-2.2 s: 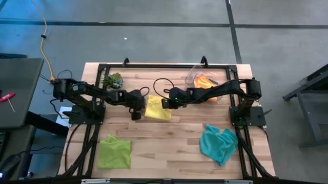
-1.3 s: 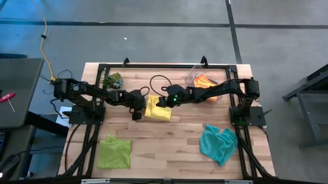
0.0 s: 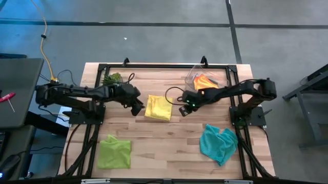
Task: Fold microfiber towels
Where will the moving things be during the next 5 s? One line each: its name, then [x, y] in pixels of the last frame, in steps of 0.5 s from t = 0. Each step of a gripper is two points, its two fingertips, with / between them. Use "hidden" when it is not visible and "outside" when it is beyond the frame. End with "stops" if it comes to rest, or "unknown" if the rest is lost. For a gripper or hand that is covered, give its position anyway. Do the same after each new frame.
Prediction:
robot's left gripper: [143, 104]/[144, 107] [148, 104]/[153, 108] [149, 106]/[156, 108] [149, 108]/[156, 110] [153, 108]/[159, 109] [156, 107]/[158, 108] [157, 108]/[157, 108] [151, 103]/[151, 103] [147, 102]/[147, 102] [145, 101]/[146, 102] [138, 95]/[142, 99]
robot's right gripper: [185, 111]/[187, 110] [186, 109]/[186, 109] [185, 109]/[185, 109] [185, 109]/[185, 109] [184, 109]/[184, 109] [184, 108]/[184, 108] [184, 108]/[184, 108] [184, 107]/[184, 107] [184, 107]/[184, 107] [184, 107]/[184, 107] [178, 105]/[179, 105]

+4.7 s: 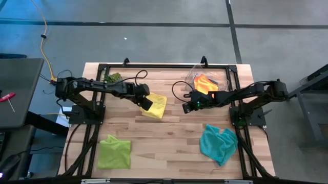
yellow towel: [154, 105] [154, 106] [153, 106] [156, 104] [161, 101] [166, 98] [195, 86] [212, 86] [205, 78] [206, 87] [203, 77]
robot's left gripper: [142, 100]/[145, 102] [142, 96]/[145, 100] [138, 101]/[141, 105] [141, 101]/[143, 106] [141, 103]/[144, 108] [141, 91]/[144, 96] [143, 79]/[145, 83] stops
robot's right gripper: [184, 107]/[184, 107] [174, 104]/[176, 104] [159, 107]/[166, 108] [155, 106]/[163, 109] [157, 108]/[161, 109] [167, 97]/[167, 97] [201, 85]/[201, 85] [210, 82]/[210, 82] [206, 82]/[206, 82] [212, 91]/[212, 91] [205, 74]/[205, 74]

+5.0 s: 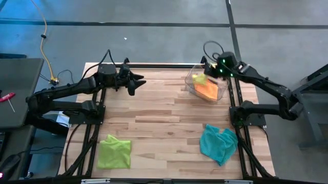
yellow towel: [203, 77] [203, 82] [205, 85] [207, 87] [207, 87] [208, 87] [207, 87] [204, 85] stops
clear plastic container: [207, 83] [207, 83] [207, 83] [207, 83] [207, 83] [206, 83] [205, 83] [201, 82] stops
orange towel: [206, 87] [206, 87] [206, 87] [206, 87] [206, 87] [206, 87] [205, 87] [200, 85] stops
robot's left gripper: [144, 77]/[146, 81] [143, 78]/[146, 82] [143, 78]/[146, 83] [143, 78]/[146, 83] [143, 78]/[146, 83] [143, 78]/[146, 83] [143, 78]/[145, 82] [143, 78]/[146, 82] [143, 78]/[146, 82] [144, 78]/[146, 83] [141, 88]/[142, 93]
robot's right gripper: [205, 74]/[205, 74] [204, 80]/[204, 80] [210, 89]/[210, 89] [215, 92]/[215, 92] [216, 87]/[221, 87] [209, 79]/[215, 80] [208, 87]/[209, 87] [203, 83]/[203, 83] [201, 72]/[202, 72] [189, 73]/[191, 71] [187, 75]/[192, 71]

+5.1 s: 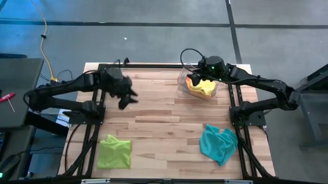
green towel: [114, 153] [114, 153] [114, 153] [114, 153] [114, 153] [117, 150] [139, 132] [146, 119] [149, 108] stops
robot's left gripper: [138, 95]/[139, 101] [128, 140]/[125, 149] [131, 170]/[126, 179] [133, 166]/[128, 174] [129, 166]/[126, 171] [127, 165]/[126, 165] [142, 115]/[142, 115] [143, 89]/[143, 89] [143, 122]/[143, 122] [136, 128]/[136, 128] [138, 127]/[138, 127]
robot's right gripper: [187, 75]/[192, 72] [188, 78]/[194, 74] [189, 79]/[194, 75] [189, 79]/[194, 75] [189, 79]/[194, 75] [189, 79]/[194, 75] [188, 81]/[192, 77] [181, 96]/[184, 90] [172, 98]/[175, 92] [158, 98]/[160, 91] [148, 98]/[150, 91]

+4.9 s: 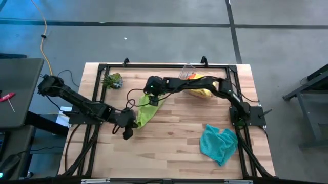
green towel: [150, 106] [150, 106] [151, 104] [154, 99] [158, 92] [161, 86] [161, 84] [166, 96] [168, 100] stops
robot's left gripper: [138, 127]/[138, 127] [138, 126]/[138, 126] [137, 126]/[137, 126] [136, 102]/[136, 102] [136, 76]/[136, 76] [131, 71]/[131, 71] [124, 67]/[124, 67] [127, 87]/[127, 87] [143, 105]/[143, 107] [155, 98]/[154, 106] [159, 96]/[157, 102]
robot's right gripper: [149, 97]/[151, 90] [150, 96]/[151, 91] [153, 93]/[153, 92] [170, 90]/[170, 90] [188, 88]/[188, 88] [185, 80]/[185, 80] [183, 76]/[183, 76] [183, 94]/[183, 94] [183, 100]/[183, 100] stops

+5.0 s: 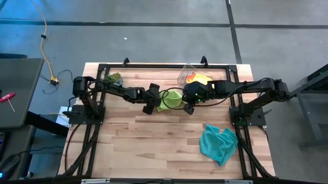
green towel: [168, 100] [168, 100] [168, 99] [169, 98] [159, 94] [156, 95] [155, 98] [156, 105] [158, 114] [159, 120] [159, 123]
robot's left gripper: [159, 96]/[157, 102] [158, 95]/[156, 100] [157, 97]/[157, 97] [151, 83]/[151, 83] [134, 76]/[134, 76] [131, 71]/[131, 71] [133, 80]/[133, 80] [134, 101]/[134, 101] [133, 124]/[133, 124] [134, 134]/[133, 134] [134, 137]/[132, 141]
robot's right gripper: [183, 100]/[183, 100] [182, 100]/[182, 100] [182, 100]/[182, 100] [181, 95]/[181, 95] [184, 93]/[184, 93] [182, 82]/[182, 82] [180, 94]/[180, 94] [177, 113]/[177, 113] [177, 127]/[177, 127] [179, 134]/[179, 134] [182, 144]/[182, 138]

